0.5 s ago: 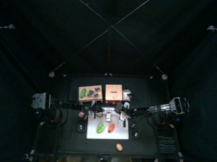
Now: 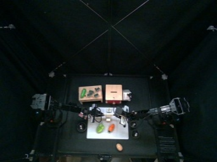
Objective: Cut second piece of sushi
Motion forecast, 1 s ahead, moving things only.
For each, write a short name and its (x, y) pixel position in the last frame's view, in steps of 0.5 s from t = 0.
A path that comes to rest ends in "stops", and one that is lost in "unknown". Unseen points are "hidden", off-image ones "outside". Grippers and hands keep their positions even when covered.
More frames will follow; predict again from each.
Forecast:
white sushi piece: (108, 119) (108, 119) (108, 124)

